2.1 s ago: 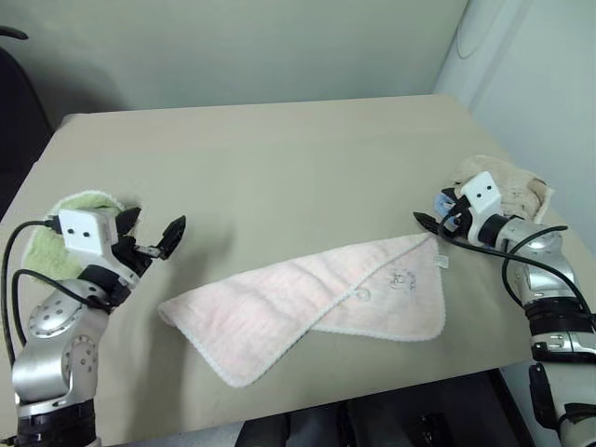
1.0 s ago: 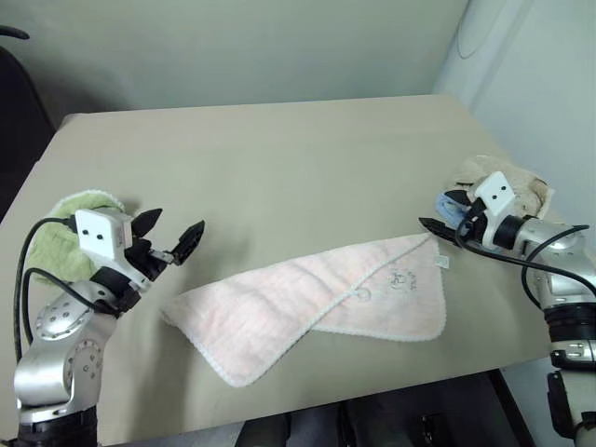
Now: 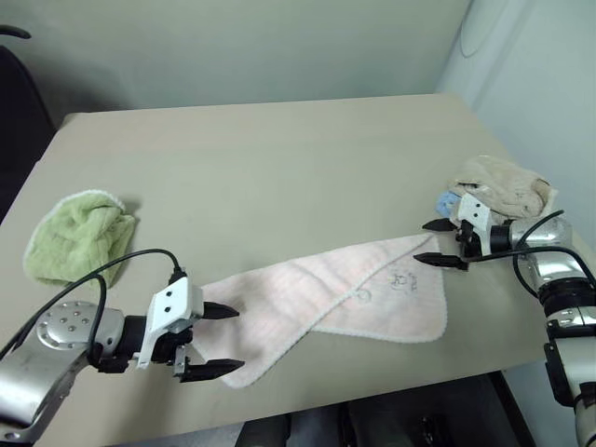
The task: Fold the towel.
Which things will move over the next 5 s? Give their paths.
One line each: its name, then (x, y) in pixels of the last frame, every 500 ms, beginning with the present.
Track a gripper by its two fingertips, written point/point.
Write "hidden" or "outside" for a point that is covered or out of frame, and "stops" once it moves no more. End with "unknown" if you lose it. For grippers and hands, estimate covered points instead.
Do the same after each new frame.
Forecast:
pink towel: (312, 298) (311, 298) (310, 299) (310, 299) (310, 299) (310, 299) (314, 297) (324, 255) (301, 159) (322, 183) (327, 254)
left gripper: (239, 314)/(245, 362) (240, 315)/(246, 364) (239, 322)/(242, 373) (241, 330)/(235, 386) (249, 340)/(233, 398) (252, 345)/(238, 395) (246, 356)/(244, 362) (227, 226)/(226, 231) (185, 70)/(184, 78) (187, 190)/(186, 195) (195, 266)/(195, 270)
right gripper: (422, 226)/(413, 256) (422, 227)/(415, 250) (421, 234)/(418, 243) (421, 234)/(418, 239) (421, 235)/(418, 240) (421, 238)/(417, 242) (421, 238)/(417, 243) (426, 209)/(424, 213) (444, 138)/(441, 142) (468, 166)/(464, 171) (454, 248)/(451, 254)

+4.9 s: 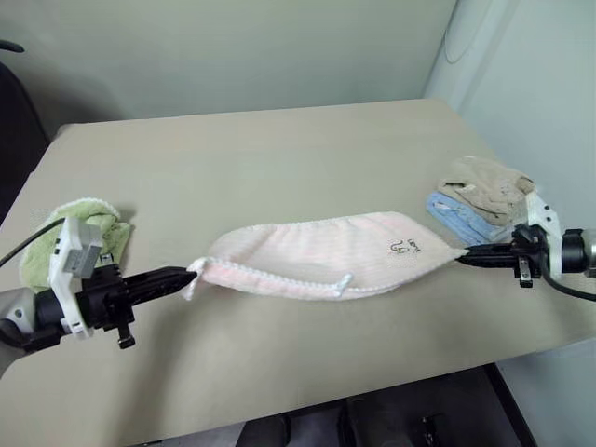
pink towel: (330, 255) (309, 244) (307, 244) (307, 243) (307, 243) (307, 243) (303, 243) (300, 244) (308, 245) (317, 246) (295, 249)
left gripper: (196, 272)/(196, 277) (189, 225)/(188, 230) (204, 240)/(202, 245) (168, 220)/(192, 226) (155, 230)/(186, 249) (187, 254)/(210, 290) (203, 251)/(226, 287) (210, 247)/(234, 281) (214, 246)/(239, 280) (219, 246)/(244, 279) (221, 248)/(247, 280)
right gripper: (459, 252)/(456, 259) (422, 221)/(419, 224) (407, 217)/(404, 221) (426, 191)/(410, 209) (435, 203)/(425, 216) (419, 232)/(428, 242) (411, 230)/(424, 250) (398, 222)/(410, 242) (403, 218)/(410, 229) (407, 213)/(411, 217) (337, 240)/(337, 245)

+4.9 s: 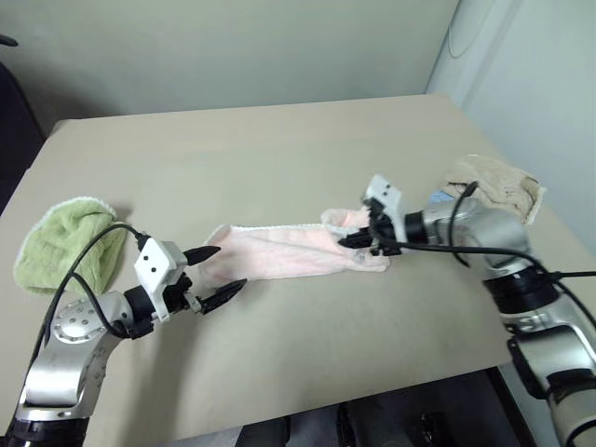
pink towel: (294, 249) (296, 249) (296, 249) (297, 249) (296, 249) (294, 249) (296, 249) (302, 247) (309, 245) (309, 245) (309, 226)
left gripper: (221, 248)/(247, 279) (223, 251)/(250, 282) (224, 248)/(251, 279) (228, 248)/(255, 279) (221, 246)/(250, 269) (200, 239)/(231, 246) (197, 238)/(223, 237) (220, 238)/(234, 241) (243, 238)/(245, 244) (237, 242)/(239, 249) (246, 198)/(246, 204)
right gripper: (338, 241)/(341, 244) (331, 235)/(322, 249) (365, 214)/(362, 219) (338, 222)/(336, 226) (333, 229)/(331, 233) (343, 235)/(341, 238) (346, 229)/(346, 232) (346, 210)/(346, 213) (346, 191)/(346, 195) stops

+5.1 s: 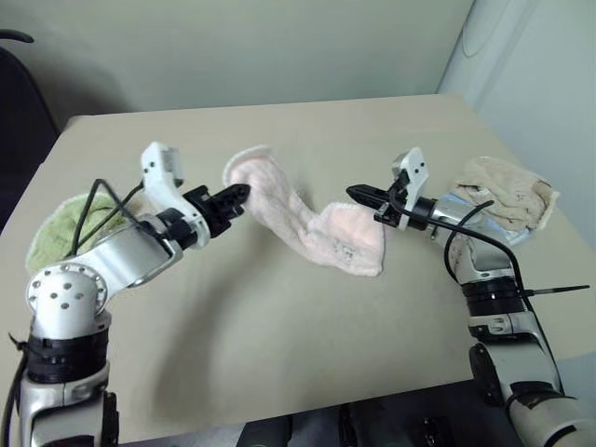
pink towel: (309, 221) (339, 232) (350, 238) (352, 240) (356, 239) (355, 240) (354, 240) (355, 240) (362, 241) (367, 235) (368, 220)
left gripper: (249, 186)/(249, 192) (333, 207)/(332, 211) (378, 240)/(377, 245) (399, 198)/(398, 202) (334, 208)/(333, 211) (336, 230)/(334, 233) (335, 199)/(333, 203) (318, 211)/(316, 214) (347, 234)/(343, 239) (360, 227)/(356, 232) (353, 210)/(350, 215)
right gripper: (347, 188)/(346, 191) (376, 178)/(375, 181) (398, 172)/(397, 175) (393, 171)/(392, 174) (372, 213)/(372, 216) (361, 241)/(360, 244) (371, 226)/(370, 229) (380, 201)/(379, 203) (380, 199)/(379, 201) (384, 191)/(383, 193) (393, 173)/(392, 176)

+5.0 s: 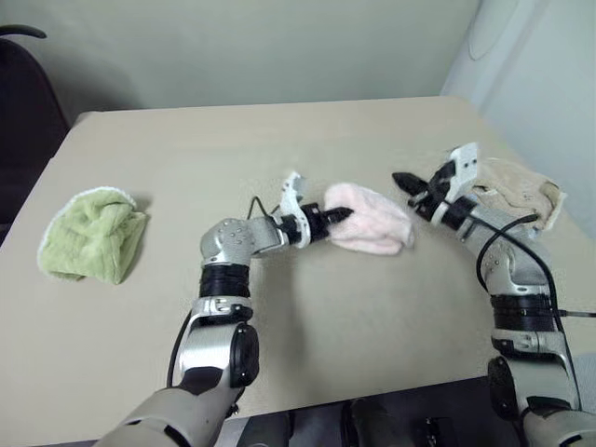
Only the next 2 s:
pink towel: (368, 220) (101, 106) (48, 213) (49, 218) (50, 223)
left gripper: (353, 210)/(350, 215) (89, 103)/(96, 114) (36, 214)/(41, 220) (63, 241)/(66, 246) (90, 268)/(92, 273)
right gripper: (393, 173)/(392, 176) (419, 149)/(417, 152) (406, 154)/(404, 156) (396, 157)/(395, 159) (387, 160)/(386, 162)

